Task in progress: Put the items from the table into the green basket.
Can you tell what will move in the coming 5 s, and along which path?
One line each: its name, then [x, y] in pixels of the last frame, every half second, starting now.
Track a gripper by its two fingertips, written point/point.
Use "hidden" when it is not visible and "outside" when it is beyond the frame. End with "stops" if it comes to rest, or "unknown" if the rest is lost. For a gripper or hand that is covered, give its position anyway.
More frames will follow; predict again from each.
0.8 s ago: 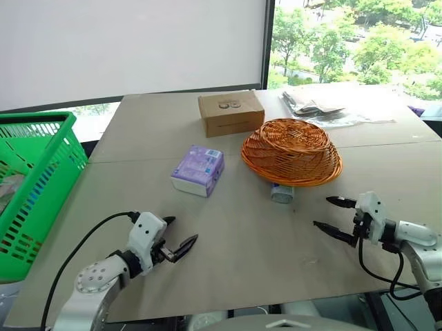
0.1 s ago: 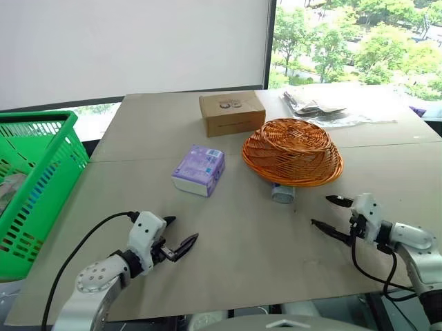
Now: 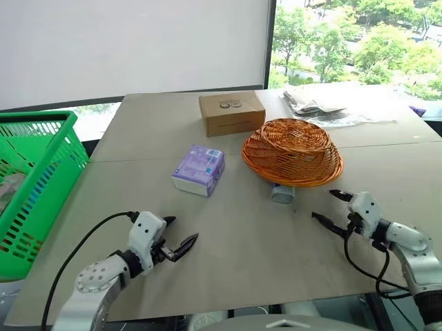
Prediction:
orange wicker basket: [292, 152] [291, 150] [289, 148] [330, 125] [381, 96] [410, 118] [419, 131] [420, 133] [419, 133] [426, 137] [441, 148]
purple tissue pack: [198, 171] [198, 171] [198, 171] [198, 171] [198, 171] [198, 171] [200, 170] [199, 166] [191, 161] [122, 150] hidden
green cylindrical can: [283, 177] [283, 177] [283, 177] [283, 177] [283, 177] [283, 177] [283, 177] [283, 177] [283, 177] [288, 178] [303, 181]
left gripper: [176, 217]/[199, 234] [179, 206]/[200, 227] [181, 194]/[201, 221] [189, 179]/[210, 206] [196, 163]/[217, 190] [199, 160]/[221, 186] [189, 167]/[213, 184] [178, 170]/[203, 177] [173, 166]/[191, 170] [111, 158]/[122, 161] outside
right gripper: [329, 191]/[311, 213] [335, 178]/[317, 200] [341, 165]/[322, 186] [362, 149]/[348, 164] [392, 131]/[384, 137] [359, 145]/[354, 147] [325, 163]/[320, 176] [322, 171]/[314, 197] [320, 168]/[311, 193] [307, 151]/[298, 179] [281, 130]/[277, 163]

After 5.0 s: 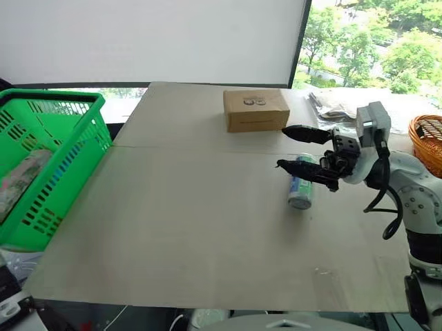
orange wicker basket: [441, 148] [441, 152] [441, 152] [419, 137] [415, 133] [422, 137] [423, 138] [425, 139] [428, 139] [432, 141] [438, 144]
green cylindrical can: [303, 181] [308, 184] [308, 184] [286, 180] [277, 177] [276, 176] [270, 174] [244, 166] [204, 154] [189, 149] hidden
left gripper: outside [82, 119]/[120, 133] [173, 129]/[201, 144] [215, 135]/[237, 154] [154, 136]/[178, 163] [123, 147]/[146, 180] [125, 165]/[145, 199] [145, 152]/[162, 179] [178, 131]/[191, 143] [191, 121]/[202, 126] outside
right gripper: [281, 130]/[277, 163] [293, 149]/[281, 176] [313, 166]/[296, 188] [312, 170]/[290, 184] [296, 172]/[273, 179] [288, 177]/[267, 183] [284, 181]/[265, 189] [259, 170]/[242, 188] [221, 150]/[205, 184] [225, 135]/[213, 173] [274, 119]/[269, 153]

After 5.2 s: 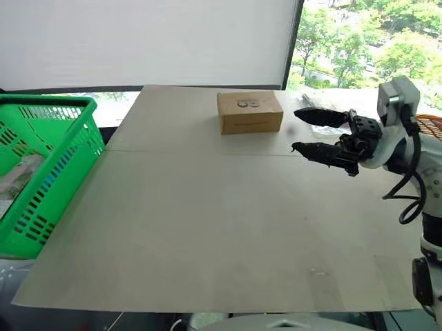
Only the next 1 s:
orange wicker basket: [440, 146] [441, 151] [441, 154]
right gripper: [294, 112]/[291, 146] [288, 116]/[286, 150] [285, 121]/[282, 156]

